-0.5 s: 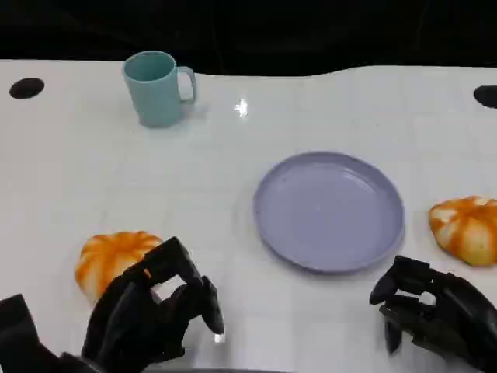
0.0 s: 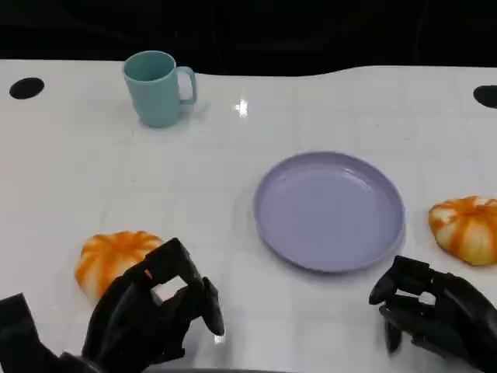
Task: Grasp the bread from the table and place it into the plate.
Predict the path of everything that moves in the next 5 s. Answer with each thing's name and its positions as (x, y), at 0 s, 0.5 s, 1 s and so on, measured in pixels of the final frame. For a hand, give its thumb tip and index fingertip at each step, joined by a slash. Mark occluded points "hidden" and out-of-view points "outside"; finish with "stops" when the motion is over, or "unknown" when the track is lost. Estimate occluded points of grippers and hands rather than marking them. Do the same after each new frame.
orange striped bread ring: (121, 268) (121, 268) (121, 268) (121, 268) (121, 268) (123, 265) (126, 261) (129, 257) (134, 253) (140, 249) (170, 226)
left robot hand: (207, 286)/(221, 334) (212, 295)/(225, 281) (213, 303)/(226, 232) (171, 297)/(206, 221) (139, 309)/(191, 225) (127, 310)/(181, 231) (122, 302)/(172, 235) (118, 293)/(164, 238) (121, 287)/(160, 239) (128, 282)/(161, 236) (149, 257)/(188, 211)

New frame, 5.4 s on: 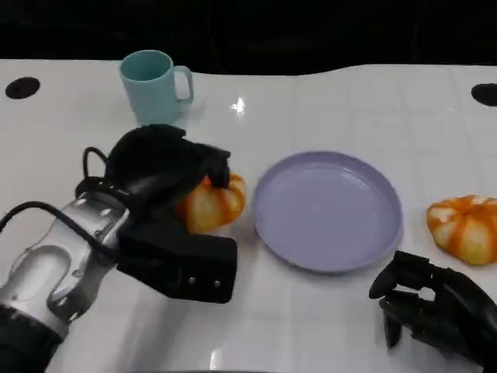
orange striped bread ring: (206, 200) (260, 184) (301, 186) (329, 188) (346, 187) (334, 220) (330, 228) stops
left robot hand: (185, 230)/(221, 187) (240, 214)/(273, 171) (278, 214)/(311, 176) (307, 214)/(339, 180) (323, 215)/(357, 171) (321, 218)/(350, 162) (321, 210)/(349, 146) (287, 225)/(326, 158) (261, 251)/(298, 190) (248, 265)/(277, 225) (235, 280)/(255, 259)

